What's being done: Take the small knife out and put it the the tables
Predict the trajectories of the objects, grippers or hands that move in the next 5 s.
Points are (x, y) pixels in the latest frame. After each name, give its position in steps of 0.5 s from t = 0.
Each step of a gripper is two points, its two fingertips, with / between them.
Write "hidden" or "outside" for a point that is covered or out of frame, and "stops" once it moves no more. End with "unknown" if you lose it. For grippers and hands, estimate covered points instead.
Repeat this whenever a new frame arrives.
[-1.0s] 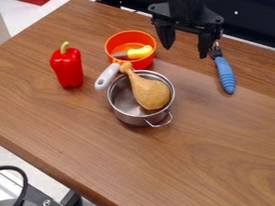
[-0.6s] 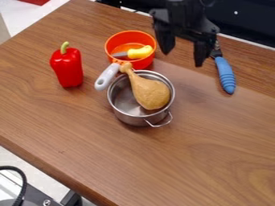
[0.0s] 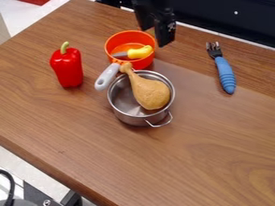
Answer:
small yellow-handled knife: (135, 53) (135, 53) (135, 53) (135, 53) (135, 53) (135, 53) (135, 53) (137, 51) (140, 44) (139, 33) (137, 31)
orange pan with grey handle: (128, 53) (128, 53) (128, 53) (128, 53) (128, 53) (128, 53) (128, 53) (128, 53) (132, 52) stops
black robot gripper: (146, 30)/(162, 46) (142, 30)/(151, 44) (139, 30)/(146, 43) (138, 35)/(144, 48) (137, 39)/(141, 53) (135, 44)/(139, 58) (136, 48)/(139, 59) (138, 49)/(140, 57) (140, 42)/(142, 49) (138, 31)/(140, 38) (135, 29)/(138, 37)

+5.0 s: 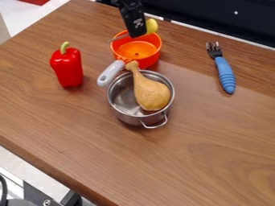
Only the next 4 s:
small yellow-handled knife: (137, 31) (115, 56) (96, 92) (88, 112) (82, 125) (80, 136) (80, 144) stops
black robot gripper: (135, 29)/(138, 37) (118, 55)/(114, 62) (100, 90)/(93, 98) (95, 109)/(86, 119) (91, 121)/(82, 131) (91, 129)/(80, 141) (96, 114)/(75, 134) (102, 80)/(81, 100) (113, 60)/(101, 79)

